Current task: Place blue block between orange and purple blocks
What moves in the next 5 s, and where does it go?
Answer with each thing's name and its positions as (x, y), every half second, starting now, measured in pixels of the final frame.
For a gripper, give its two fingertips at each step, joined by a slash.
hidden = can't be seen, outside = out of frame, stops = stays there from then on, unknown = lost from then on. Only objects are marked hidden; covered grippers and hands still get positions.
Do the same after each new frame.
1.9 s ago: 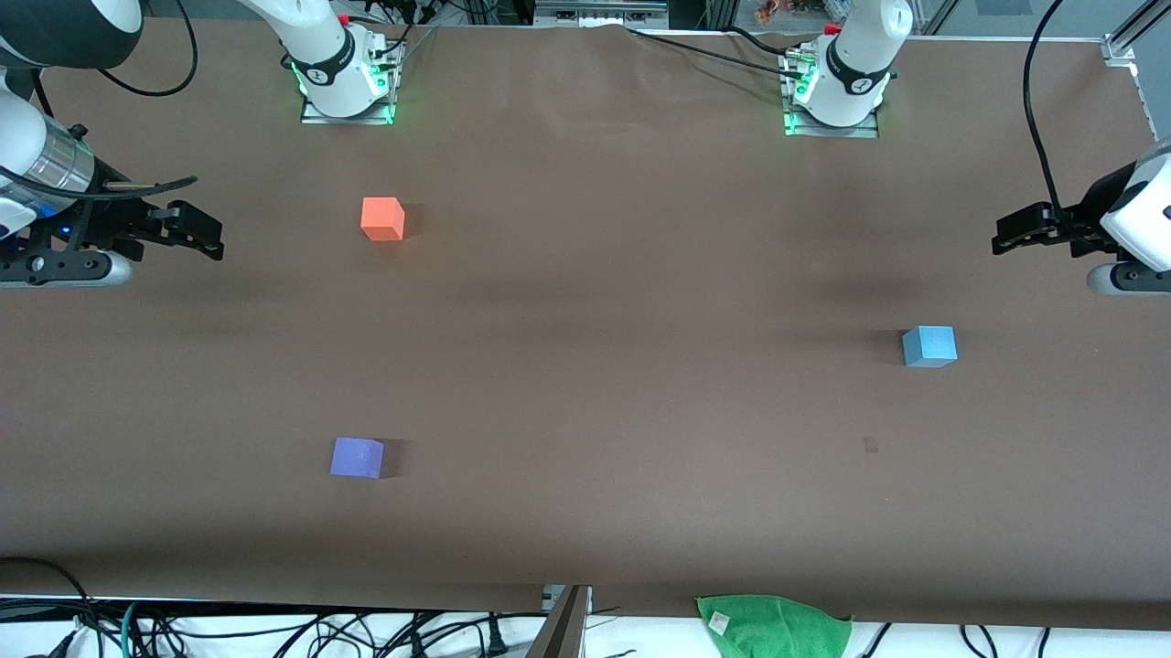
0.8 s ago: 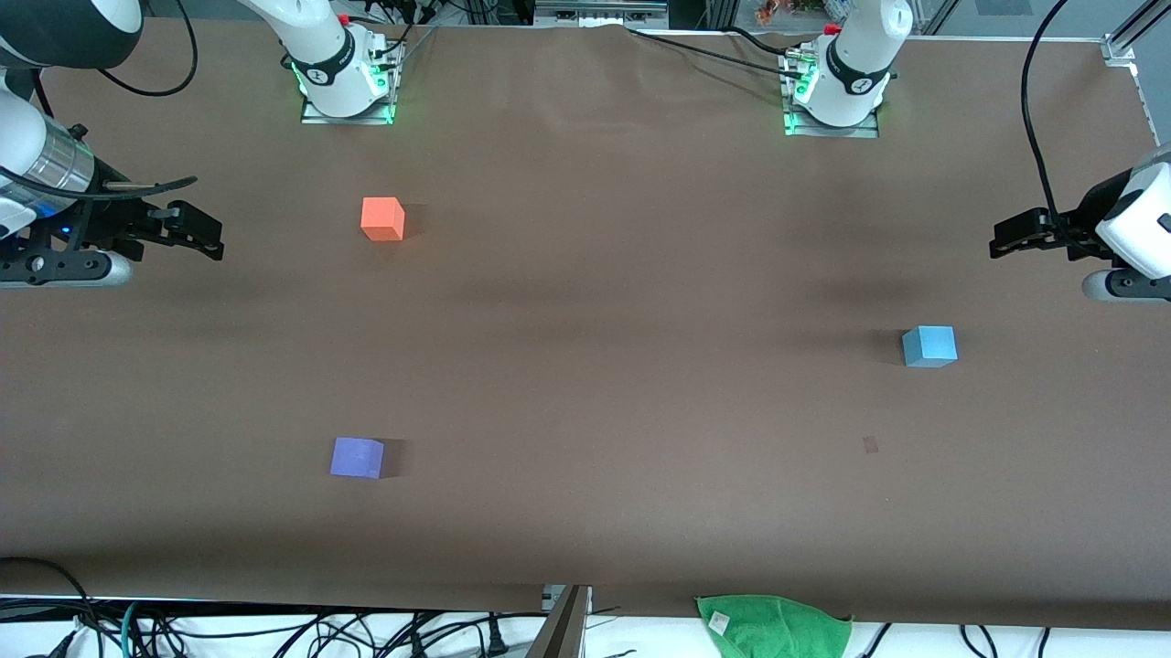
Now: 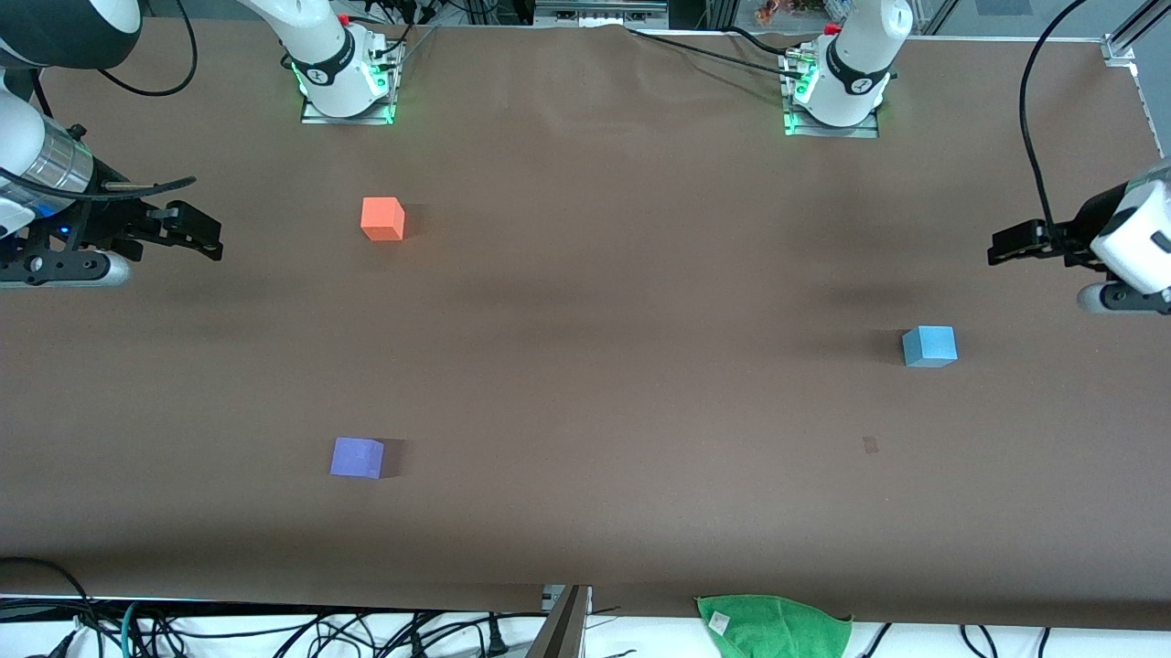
light blue block: (929, 345) (929, 345) (929, 345) (929, 345) (929, 345) (929, 345) (929, 347) (921, 357) (794, 355) hidden hidden
robot's left gripper: (991, 258)/(1062, 258) (989, 303)/(1051, 300) (940, 341)/(994, 339) (919, 346)/(968, 346) (907, 341)/(955, 342) (905, 339)/(952, 340) (918, 340)/(947, 342) (914, 348)/(943, 351) (800, 351)/(831, 353) (633, 324)/(664, 323) (580, 323)/(610, 321)

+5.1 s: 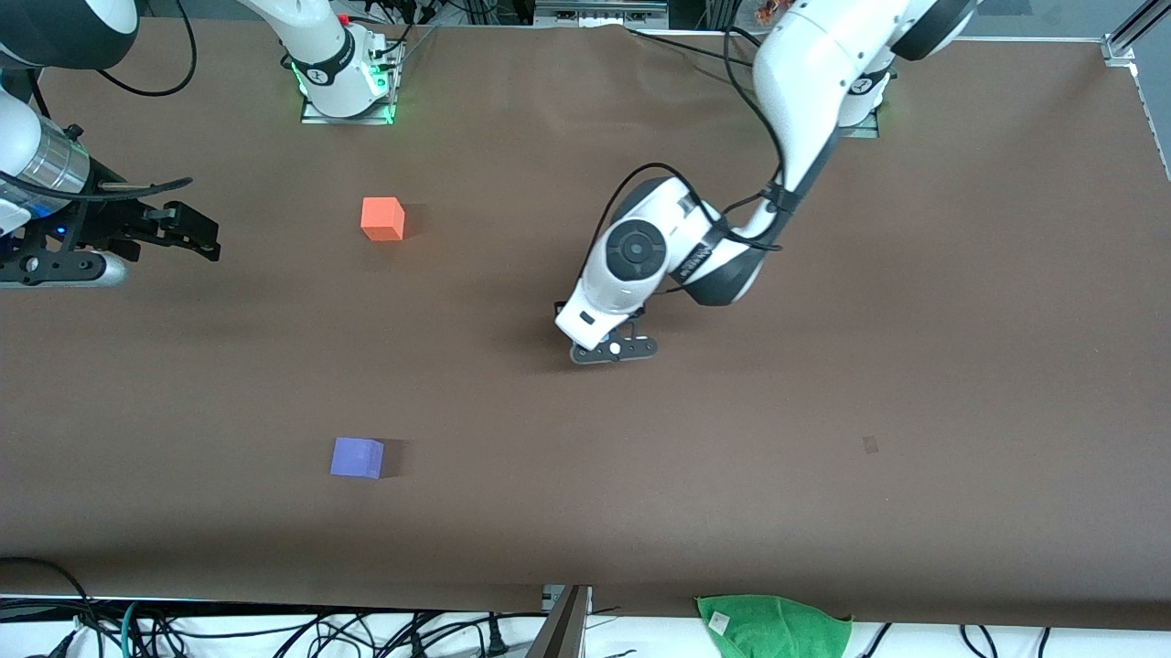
light blue block: hidden hidden hidden (573, 336) (573, 336) (573, 336) (561, 339) (527, 348) (494, 356) (461, 359) (429, 349)
robot's left gripper: (575, 322)/(605, 319) (560, 322)/(589, 317) (562, 339)/(610, 328) (659, 366)/(713, 355) (815, 367)/(874, 367) (902, 325)/(968, 328) (991, 236)/(1064, 235) (985, 226)/(1056, 225) (997, 215)/(1070, 213) (992, 219)/(1063, 217) (991, 221)/(1062, 218)
robot's right gripper: (141, 254)/(214, 254) (149, 258)/(220, 257) (197, 289)/(263, 287) (246, 299)/(308, 294) (409, 319)/(463, 323) (541, 331)/(590, 338) (543, 336)/(590, 341) (551, 336)/(593, 340) (541, 349)/(571, 353) (396, 361)/(427, 361) (354, 344)/(383, 344)

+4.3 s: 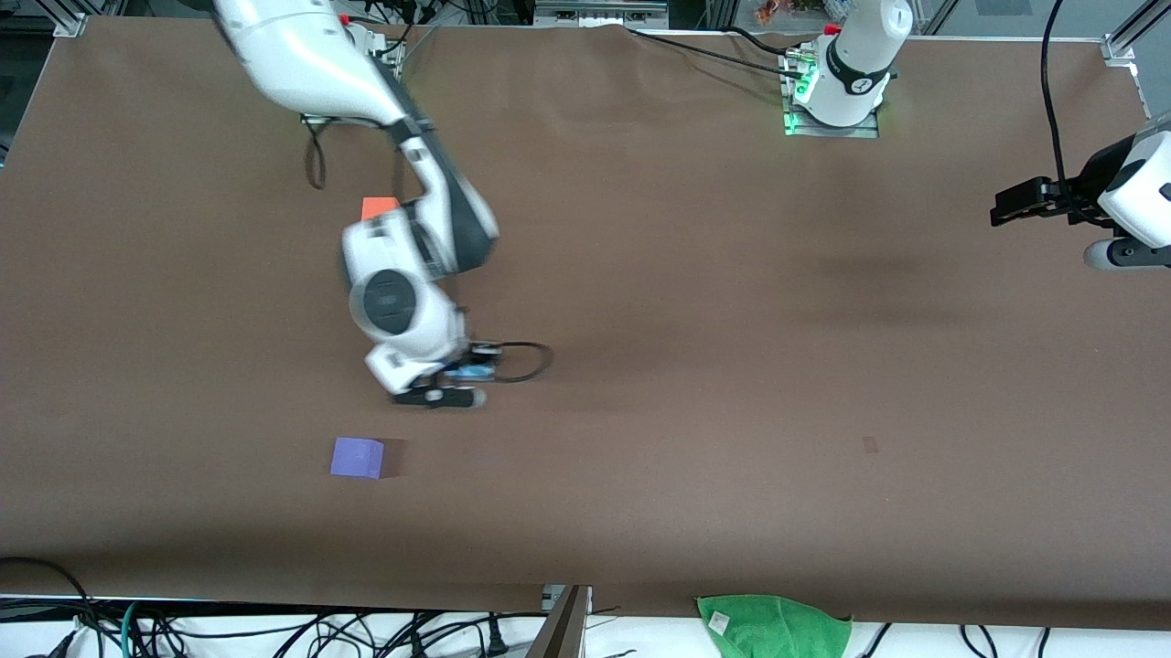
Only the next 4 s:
light blue block: (470, 362) (438, 352) (406, 341) (375, 331) stops
robot's right gripper: (453, 360)/(484, 361) (344, 349)/(373, 350) (361, 336)/(389, 336) (360, 331)/(388, 332) (360, 331)/(388, 331) (359, 331)/(387, 332) (356, 332)/(386, 332) (344, 336)/(389, 337) (312, 328)/(363, 326)

